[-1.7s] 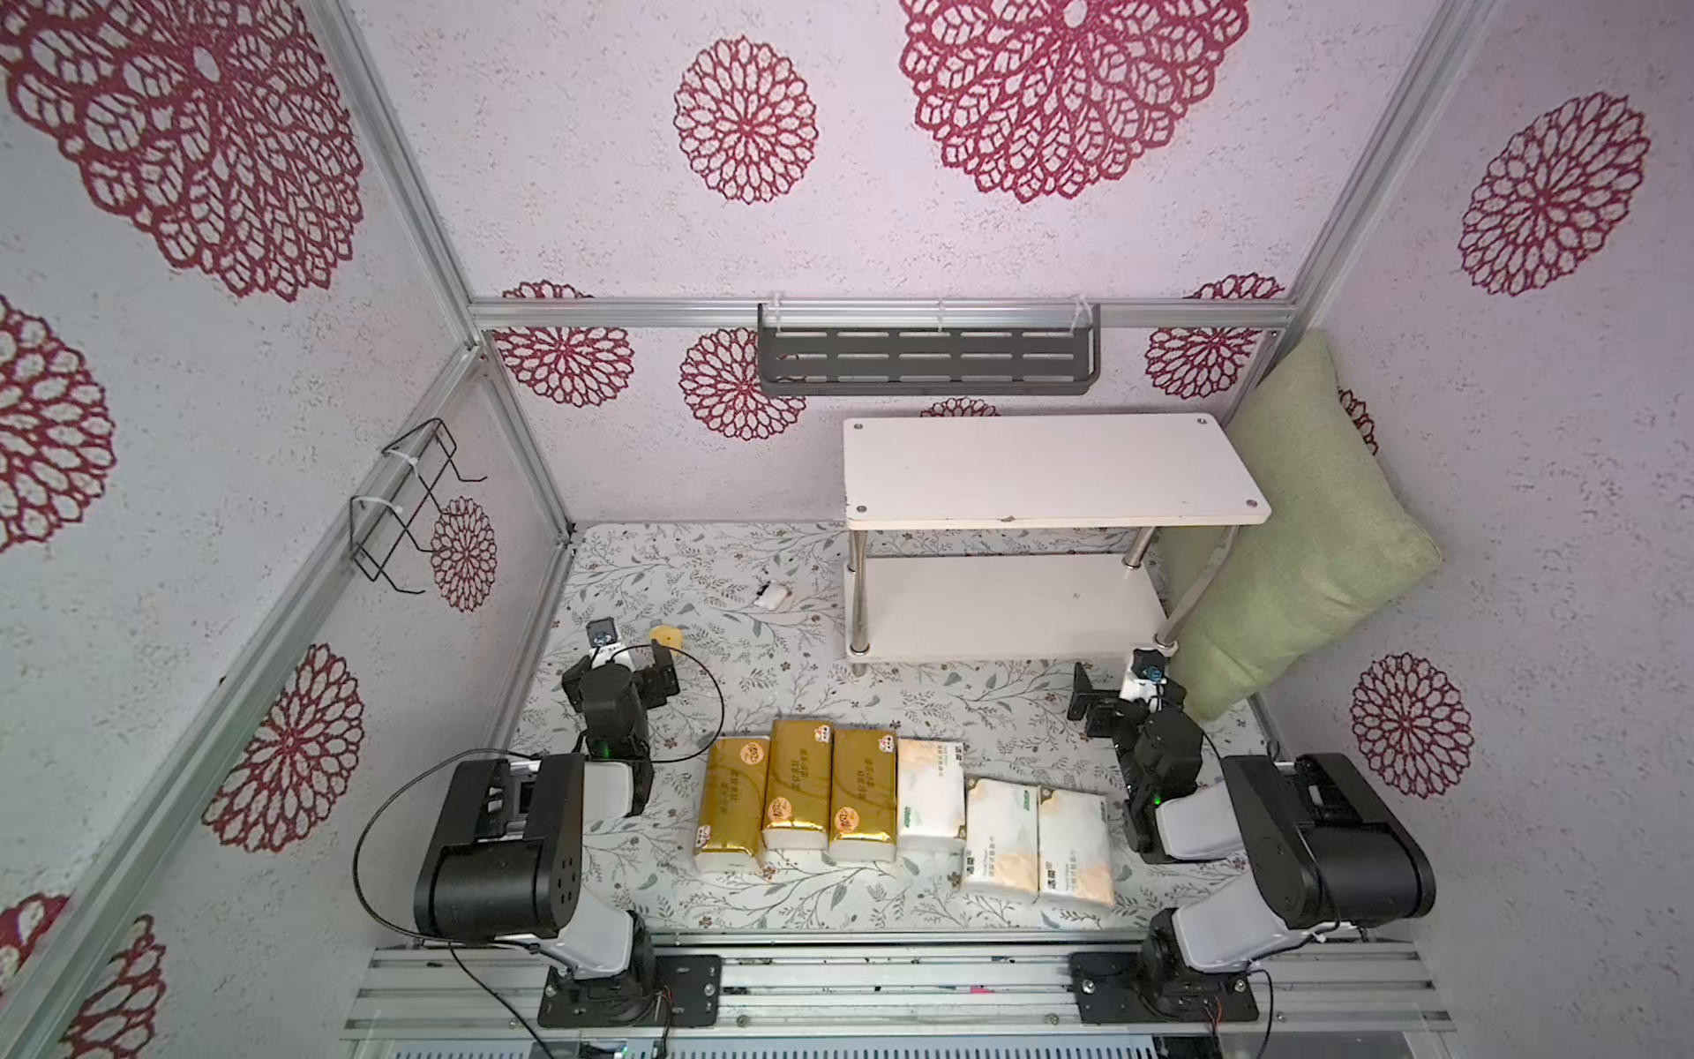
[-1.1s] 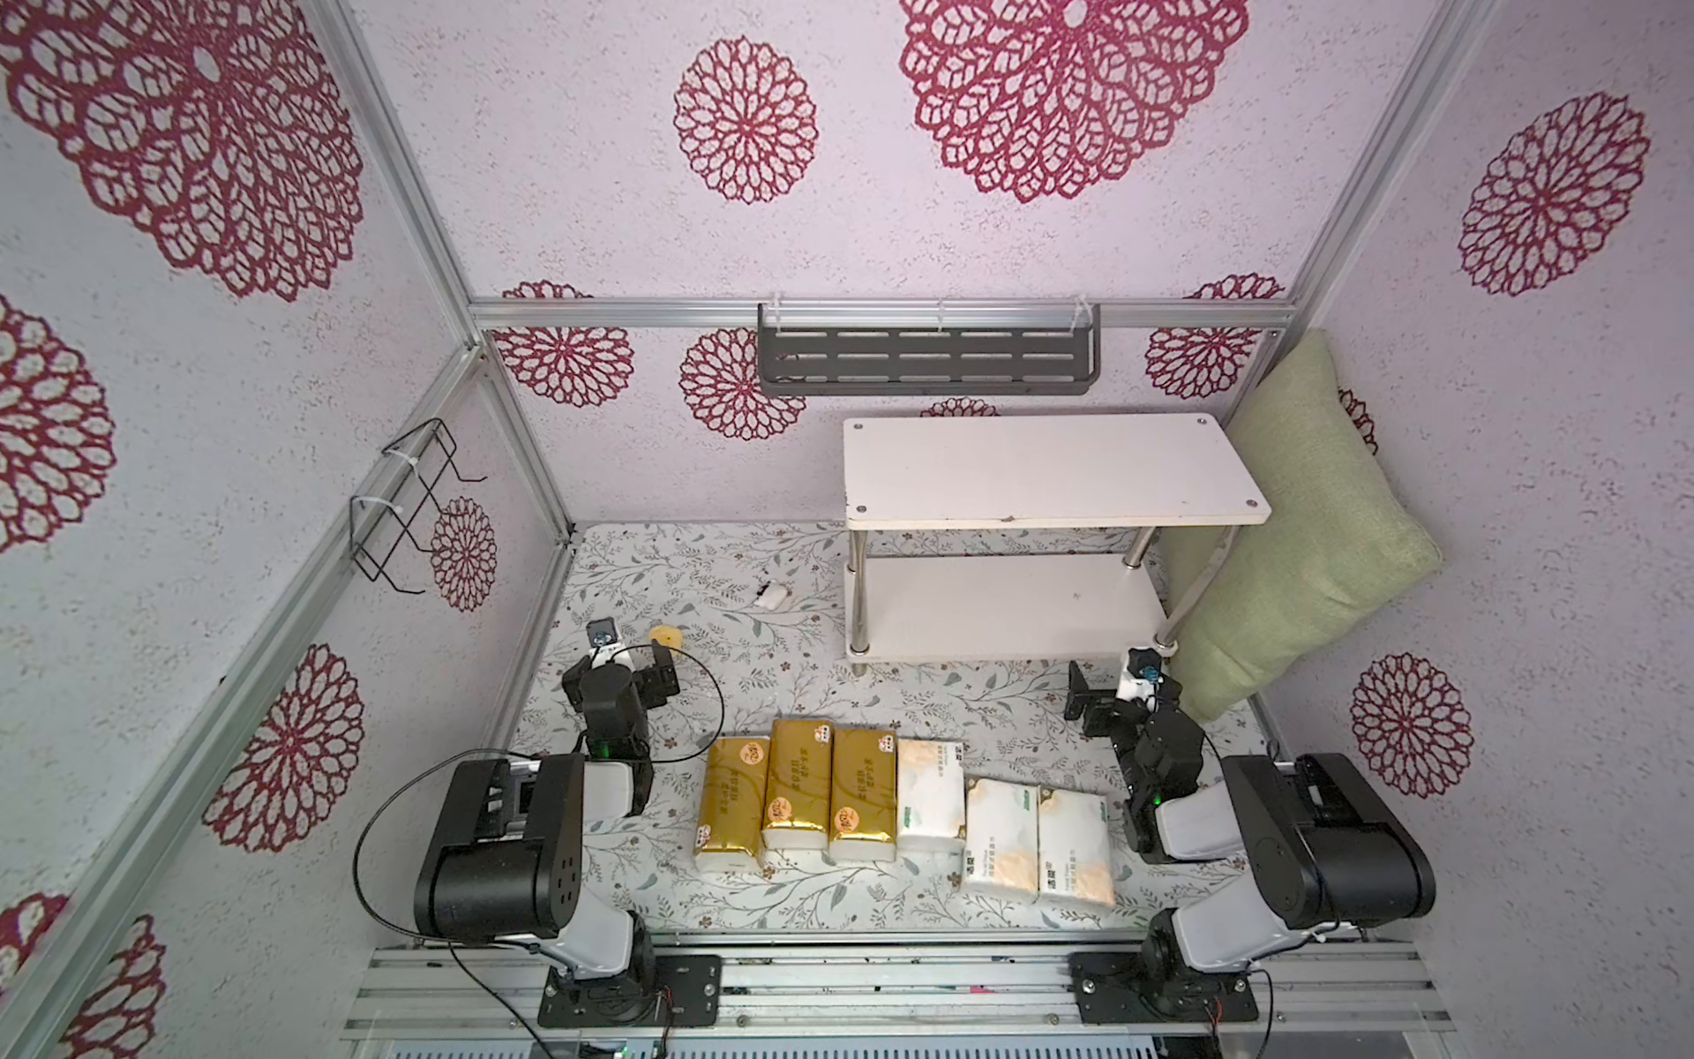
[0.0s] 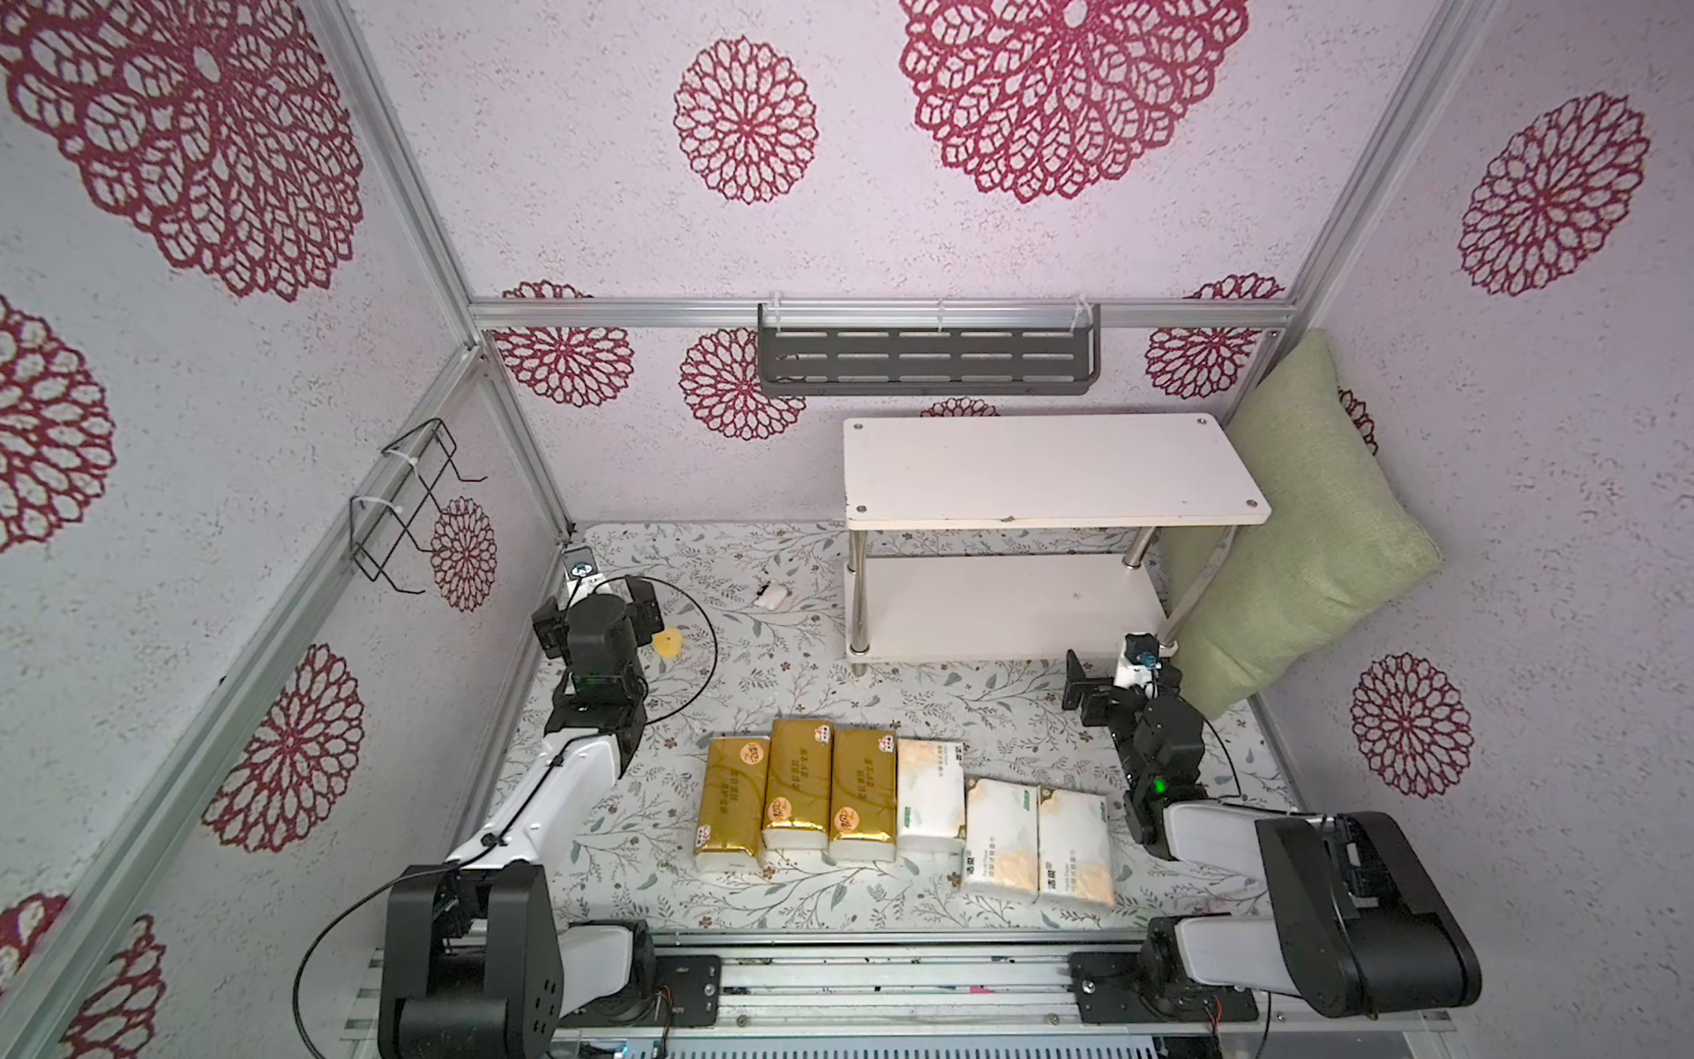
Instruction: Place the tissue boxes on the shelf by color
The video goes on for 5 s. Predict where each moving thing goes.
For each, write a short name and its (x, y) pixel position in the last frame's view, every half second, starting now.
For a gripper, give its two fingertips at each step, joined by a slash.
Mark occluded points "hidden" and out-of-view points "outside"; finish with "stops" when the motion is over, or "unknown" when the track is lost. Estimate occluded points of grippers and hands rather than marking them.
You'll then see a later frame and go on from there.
white tissue pack: (1075, 845) (1075, 845) (1075, 845) (1075, 845) (1075, 845) (1075, 845) (1075, 845) (1072, 837) (1074, 806) (1075, 775) (1077, 744)
robot's left gripper: (557, 601)/(629, 581) (538, 604)/(609, 576) (557, 621)/(626, 589) (551, 636)/(619, 599) stops
robot's right gripper: (1068, 654)/(1137, 652) (1045, 661)/(1111, 664) (1041, 723)/(1107, 739) (1046, 764)/(1114, 785) (1038, 792)/(1108, 812) (1042, 808)/(1115, 828) (1035, 818)/(1107, 838) (1035, 807)/(1100, 824) (1052, 747)/(1115, 762) (1047, 723)/(1107, 736) (1045, 718)/(1111, 732)

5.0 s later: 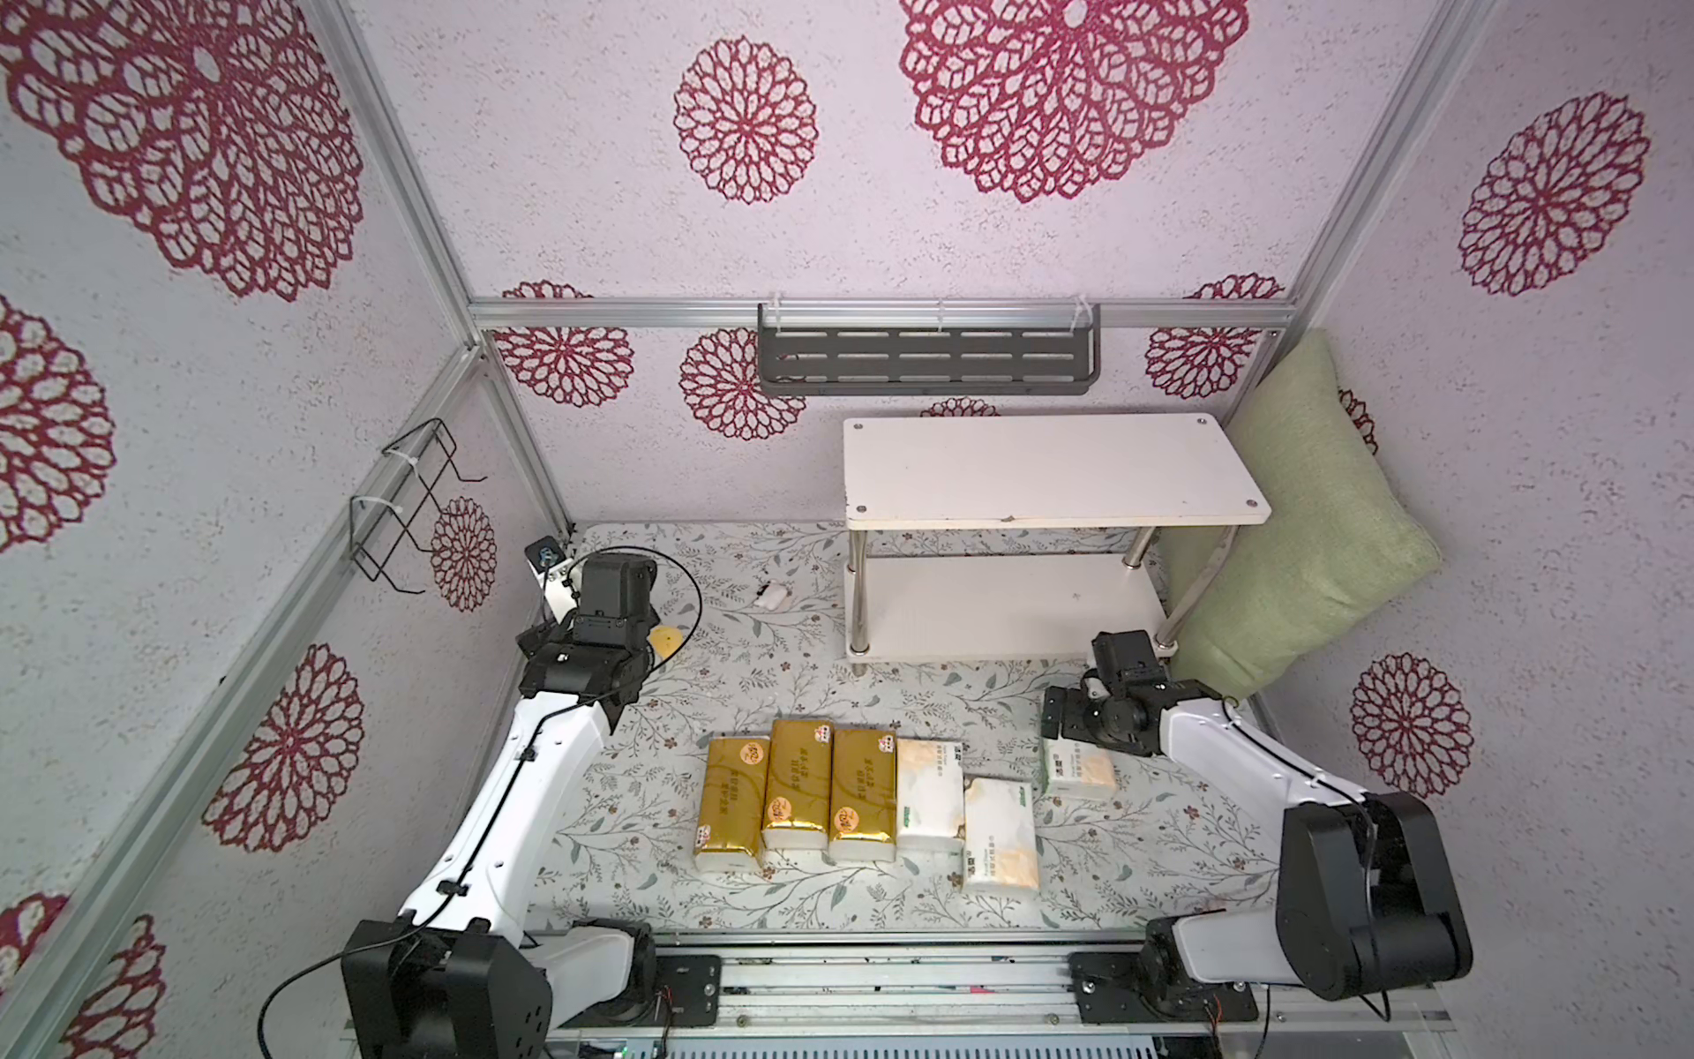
robot's right gripper: (1045, 718)/(1111, 732) (1048, 734)/(1116, 749) (1047, 751)/(1115, 770) (1042, 755)/(1110, 775) (1044, 760)/(1111, 781) (1043, 760)/(1110, 780) (1039, 754)/(1107, 770) stops

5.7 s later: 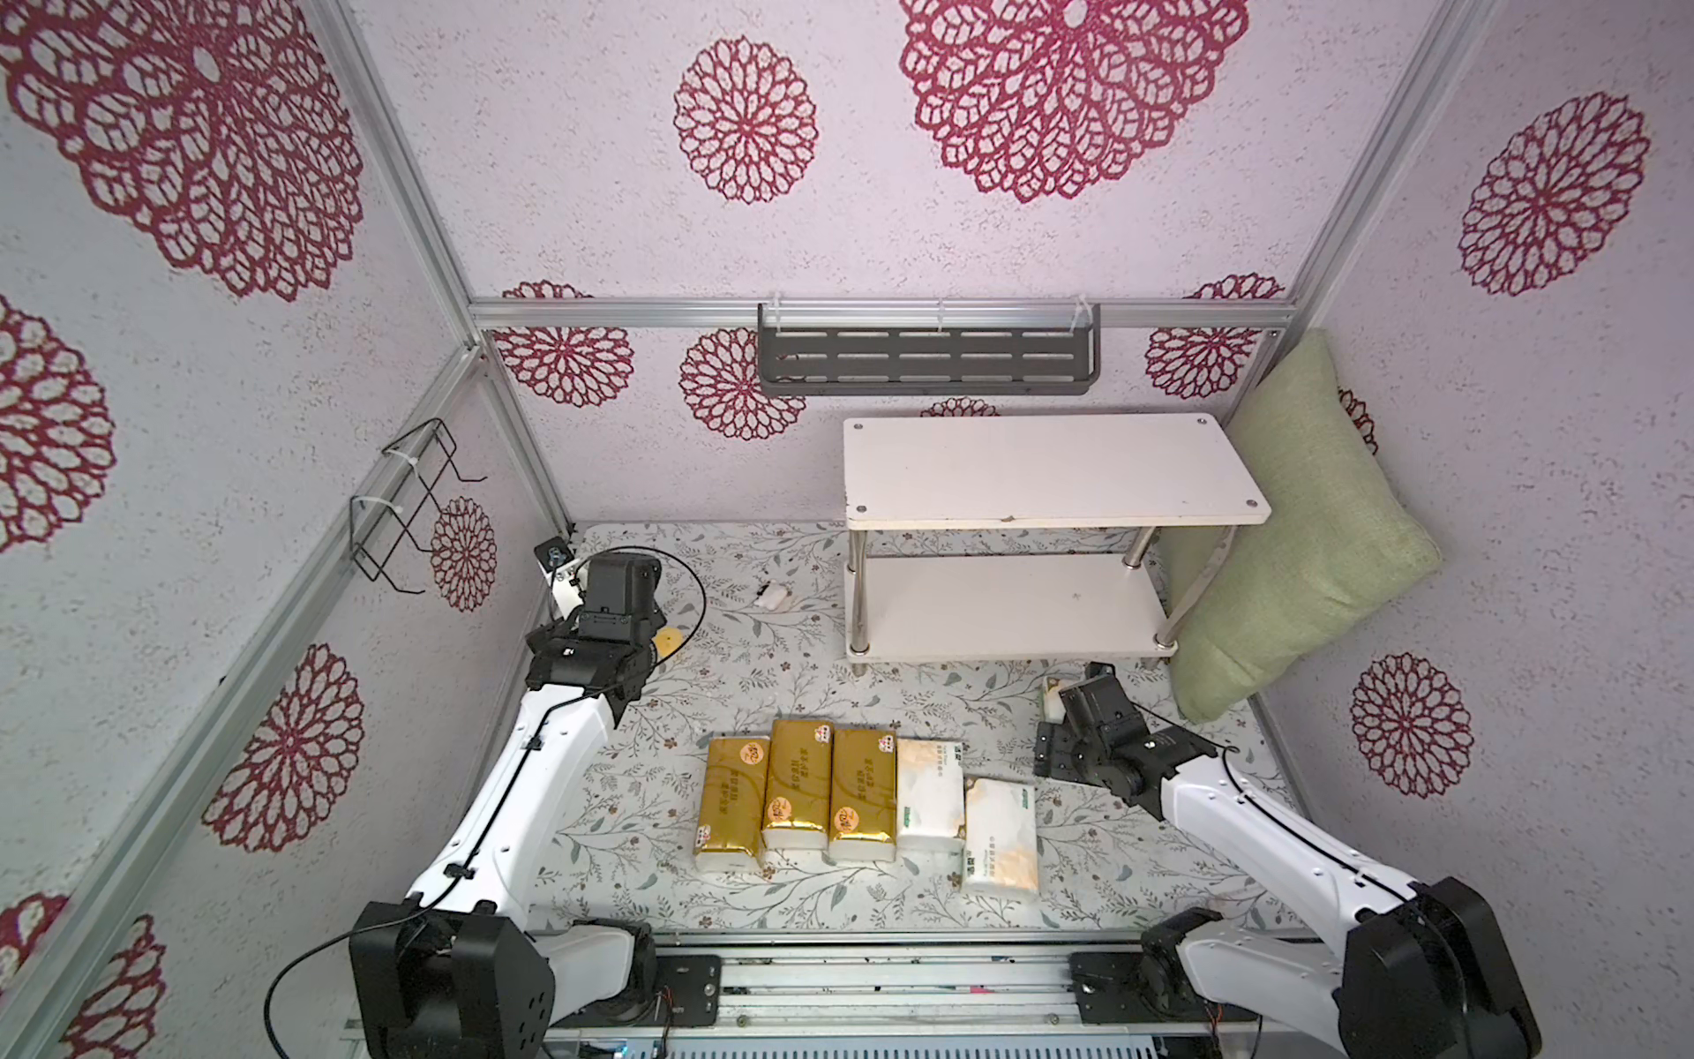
white tissue pack: (1077, 728) (1086, 708) (1097, 686) (1102, 667) (1108, 639) (1107, 625) (1105, 612) (1102, 602) stops
robot's right gripper: (1044, 748)/(1106, 759) (1051, 732)/(1114, 741) (1069, 712)/(1132, 718) (1077, 698)/(1139, 701) (1086, 664)/(1146, 666) (1083, 651)/(1140, 651) (1082, 633)/(1138, 632) (1079, 621)/(1133, 620) stops

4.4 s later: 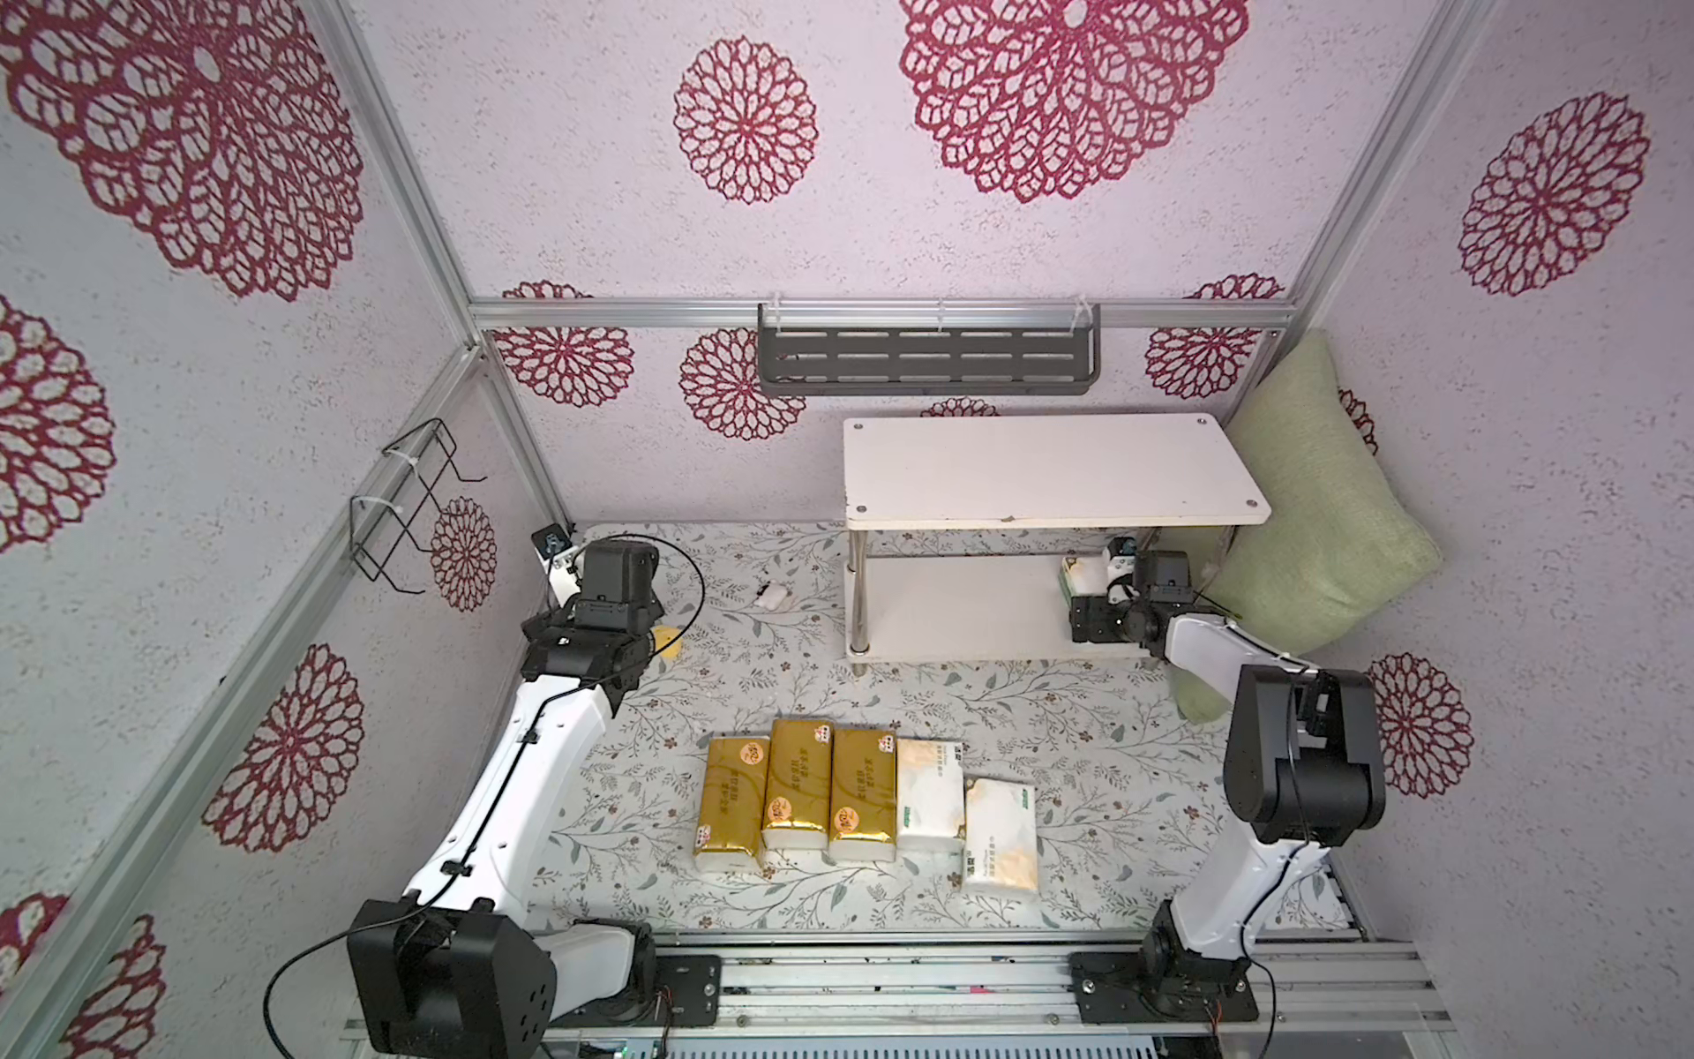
robot's right gripper: (1073, 615)/(1129, 614) (1071, 615)/(1132, 614) (1073, 613)/(1134, 612) (1078, 601)/(1140, 601) (1085, 585)/(1150, 587) (1093, 593)/(1159, 600) (1097, 620)/(1165, 633) (1060, 667)/(1128, 679) (1015, 731)/(1082, 743) (989, 779)/(1058, 790) (971, 802)/(1041, 812)

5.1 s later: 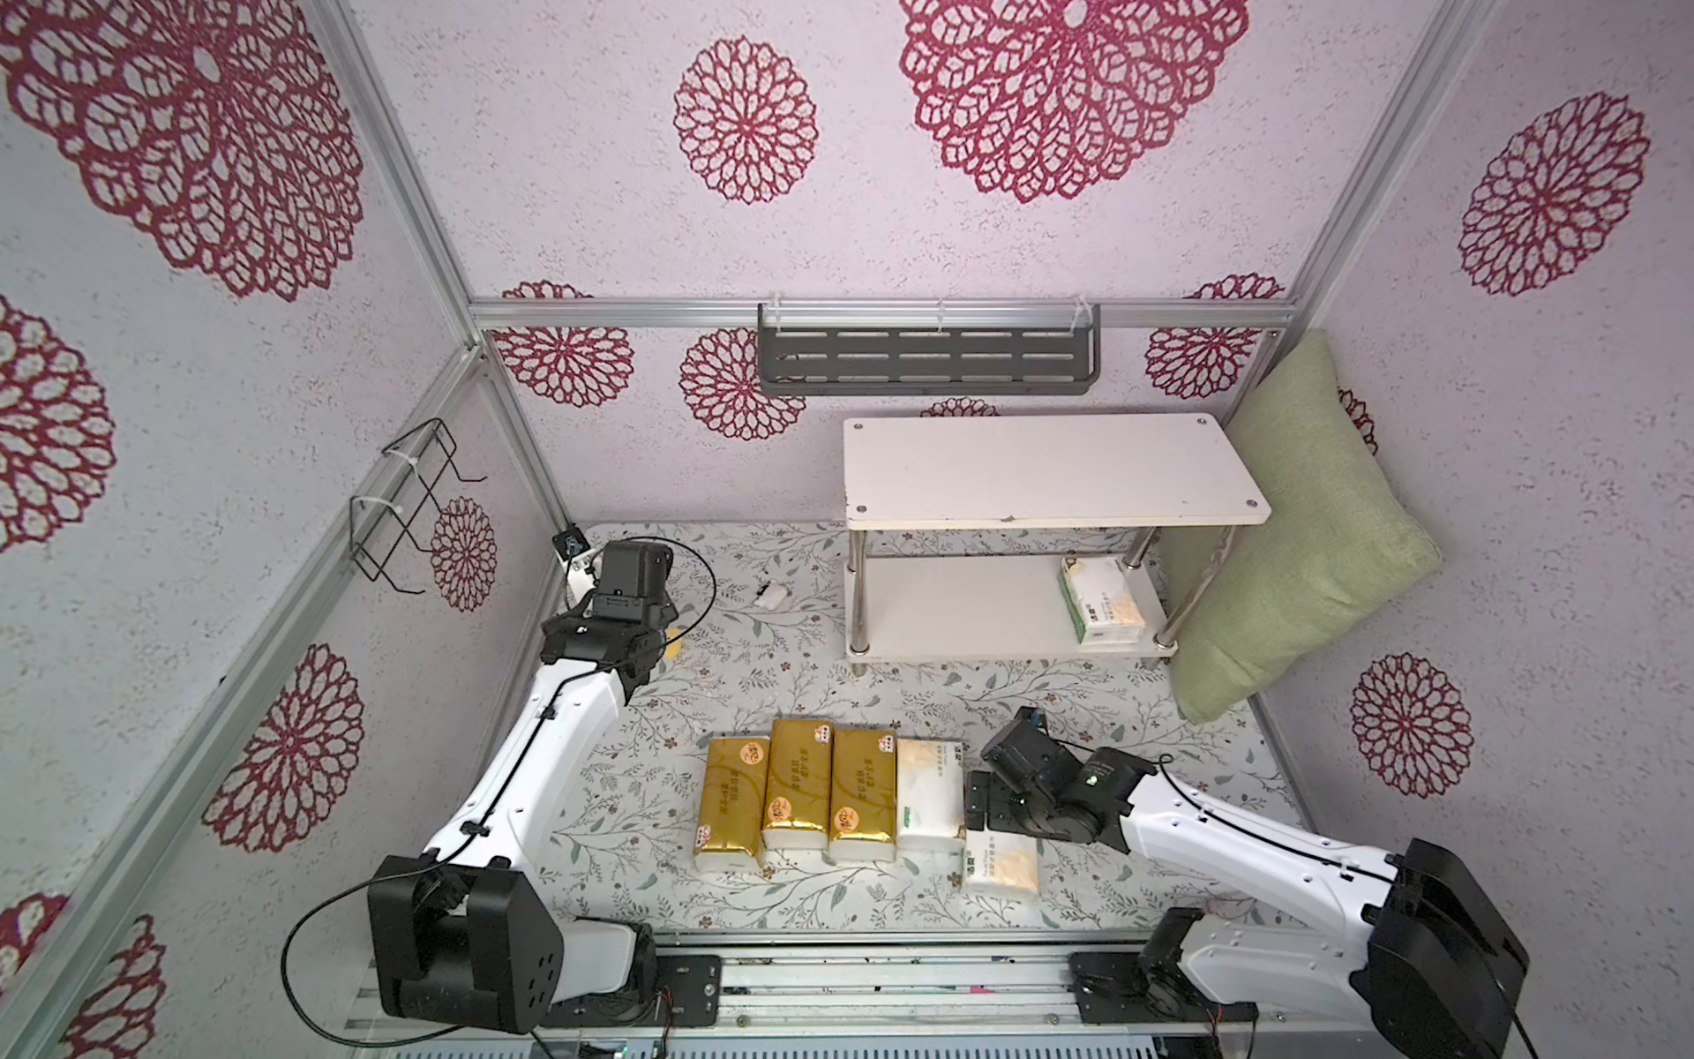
white tissue pack: (1000, 834) (1000, 834) (1006, 830) (1020, 813) (1031, 784) (1036, 762) stops
robot's right gripper: (969, 805)/(1039, 814) (966, 807)/(1035, 816) (972, 805)/(1035, 813) (995, 780)/(1056, 789) (994, 756)/(1053, 757) (1005, 734)/(1064, 734) (1002, 728)/(1067, 728) (1005, 713)/(1071, 714) (1011, 736)/(1079, 741) (1008, 761)/(1077, 768) (1008, 770)/(1077, 778)

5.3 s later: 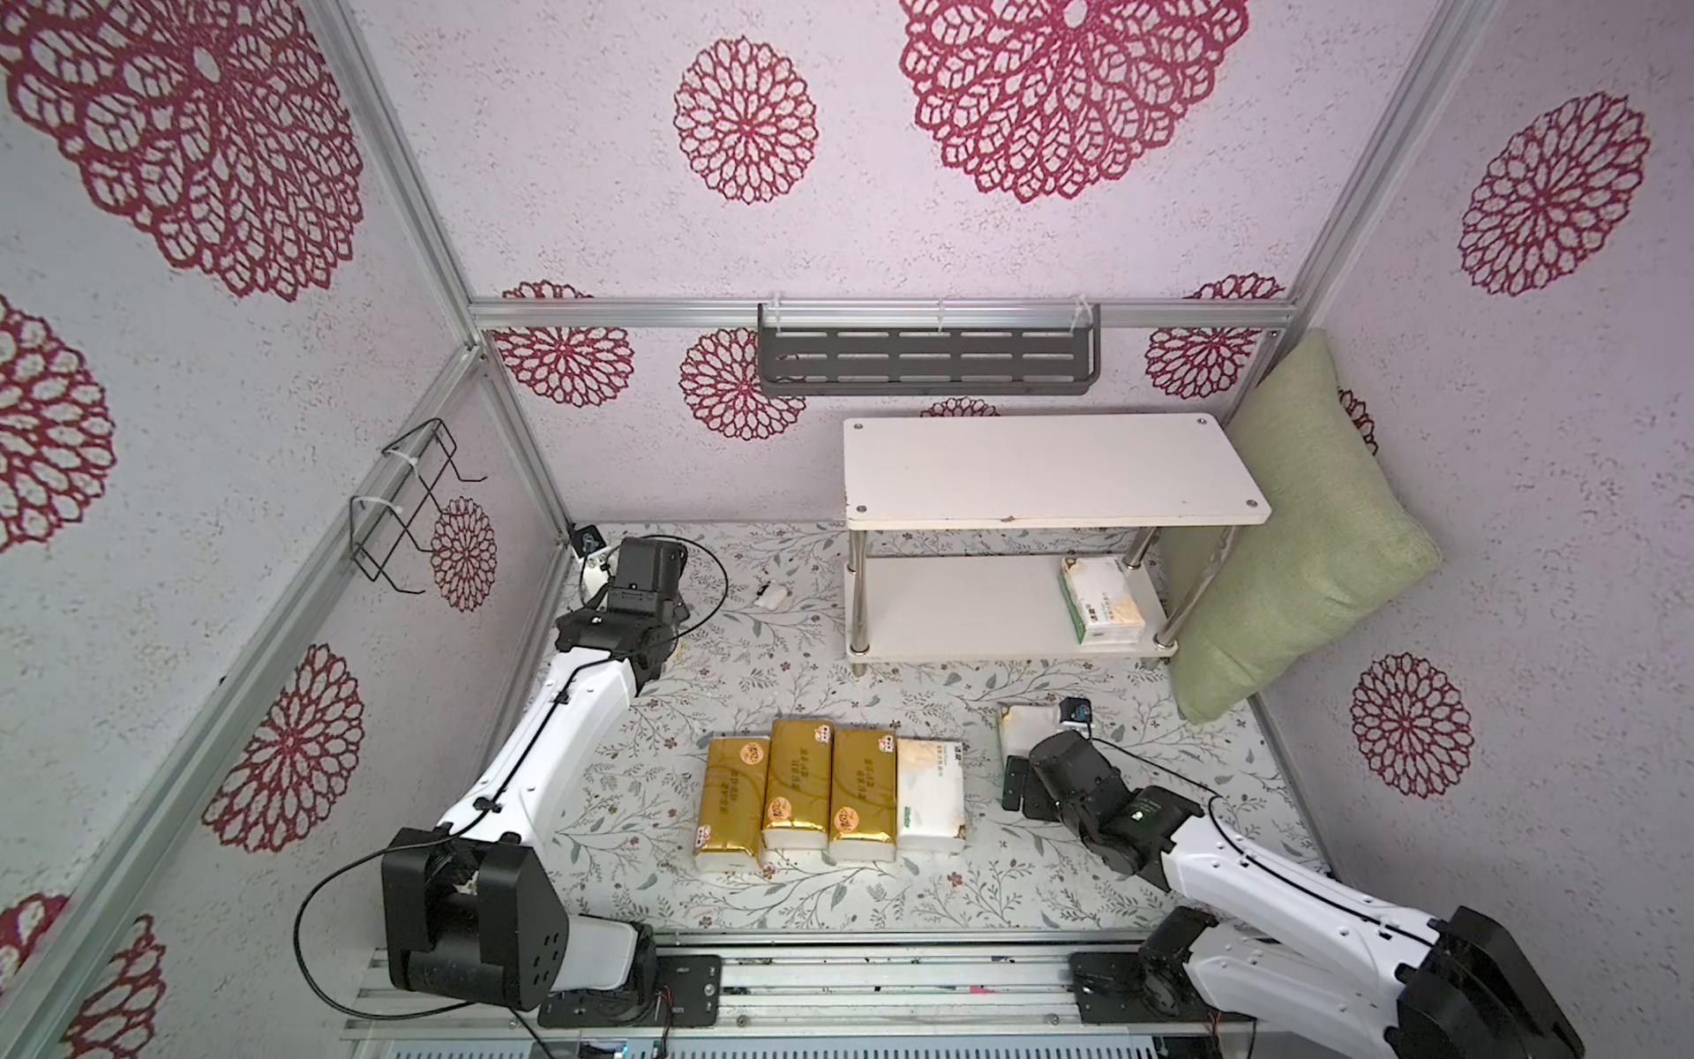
white tissue pack: (1038, 757) (1038, 757) (1038, 757) (1034, 756) (1032, 755) (1032, 753) (1034, 750) (1035, 730) (1027, 689) (1018, 647) (1011, 617)
robot's right gripper: (1008, 771)/(1077, 779) (1006, 773)/(1075, 783) (1002, 775)/(1070, 784) (1000, 778)/(1068, 786) (997, 775)/(1065, 779) (997, 771)/(1061, 774) (1001, 767)/(1063, 770) (1009, 767)/(1071, 767) (1002, 716)/(1063, 715) (994, 672)/(1053, 670) (989, 639)/(1046, 637)

